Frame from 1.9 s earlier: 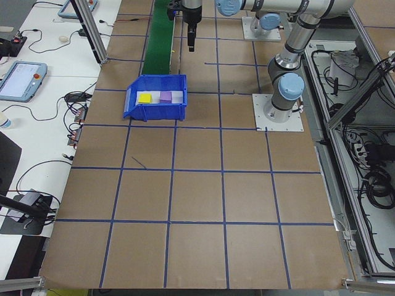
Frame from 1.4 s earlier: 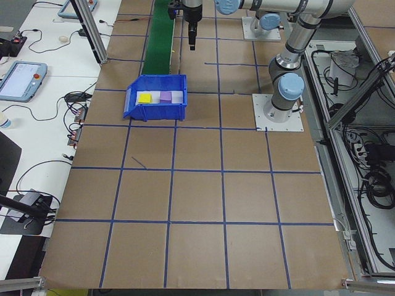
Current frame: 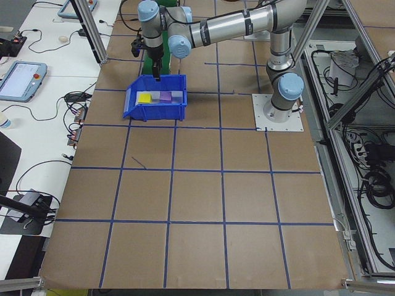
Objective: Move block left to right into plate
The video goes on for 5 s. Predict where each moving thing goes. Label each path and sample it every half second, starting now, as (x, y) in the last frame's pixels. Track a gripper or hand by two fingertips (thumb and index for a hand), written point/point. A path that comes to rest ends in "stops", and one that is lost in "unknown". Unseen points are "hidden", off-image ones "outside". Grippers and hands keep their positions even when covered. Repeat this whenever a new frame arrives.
purple block: (165, 98) (165, 98) (165, 98) (164, 93) (161, 80) (159, 60) (158, 60) (157, 62) (156, 60) (156, 57) (156, 54)
robot's left gripper: (158, 80)/(160, 68) (159, 93)/(160, 80) (163, 97)/(163, 93) (163, 96)/(163, 95) (158, 76)/(158, 75) (157, 54)/(157, 52) (156, 58)/(156, 55) (154, 65)/(155, 53) (152, 59)/(154, 47) (139, 81)/(142, 69) (136, 100)/(138, 88)

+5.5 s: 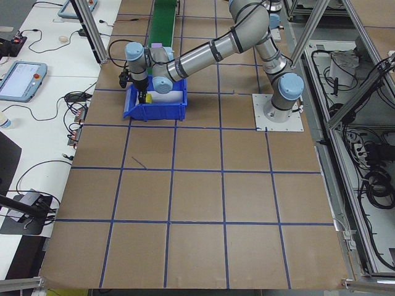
purple block: (157, 51) (158, 47) (158, 44) (159, 41) hidden hidden hidden hidden (163, 27) (163, 20) (164, 10)
yellow block: (145, 99) (148, 85) (152, 71) (155, 57) (156, 58) (156, 60) (157, 60) (157, 57) (158, 53) (158, 50) (159, 46)
robot's left gripper: (144, 102)/(145, 99) (143, 95)/(143, 92) (145, 74)/(145, 71) (154, 56)/(154, 54) (155, 65)/(156, 55) (155, 61)/(157, 49) (160, 53)/(161, 42) (170, 52)/(171, 40) (182, 47)/(183, 35) (190, 43)/(191, 30) (191, 42)/(192, 30)
robot's right gripper: outside outside (172, 4)/outside (162, 20)/(161, 16) (159, 25)/(158, 22) (158, 26)/(158, 23) (156, 25)/(157, 22) (156, 25)/(158, 23) (160, 28)/(160, 27) (162, 25)/(162, 24) (161, 11)/(161, 11)

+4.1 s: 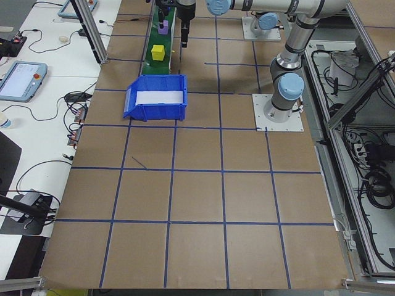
purple block: (163, 27) (163, 17) (164, 7) hidden hidden hidden hidden hidden hidden hidden hidden
yellow block: (158, 52) (159, 49) (159, 45) (160, 41) (160, 38) (160, 34) (161, 31) (161, 28) (162, 25) (162, 22) (163, 19)
human hand: outside outside (19, 18)/(25, 12) (17, 23)/(22, 18) (15, 27)/(18, 23) (10, 29)/(11, 24) (5, 31)/(5, 25) outside outside outside outside
robot's left gripper: (184, 46)/(186, 34) (191, 42)/(192, 30) stops
robot's right gripper: (161, 27)/(161, 27) (161, 23)/(161, 22) (162, 5)/(162, 4) outside outside outside outside outside outside outside outside

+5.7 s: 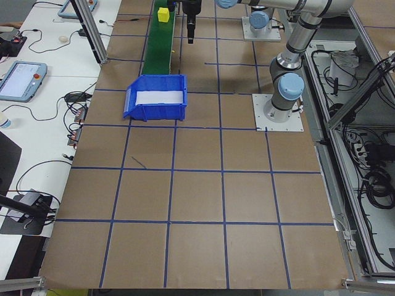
yellow block: (164, 15) (164, 12) (164, 9) (165, 6) (166, 4) (166, 2) hidden hidden hidden hidden hidden
human hand: (19, 28)/(23, 23) outside outside outside outside outside outside (1, 32)/(2, 24) (3, 33)/(5, 26) (7, 35)/(10, 29) (11, 35)/(15, 31)
robot's right gripper: outside outside outside outside outside (163, 3)/(164, 1) (170, 1)/(170, 1) outside outside outside outside

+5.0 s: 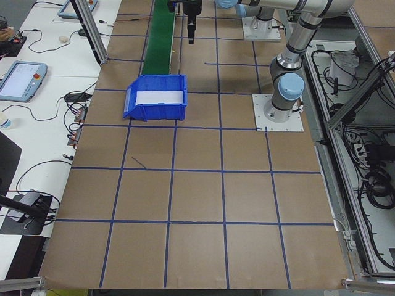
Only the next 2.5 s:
human hand: (11, 36)/(14, 32) (17, 19)/(23, 16) (16, 26)/(21, 23) (14, 35)/(19, 34) stops
robot's right gripper: outside outside outside outside outside (186, 3)/outside

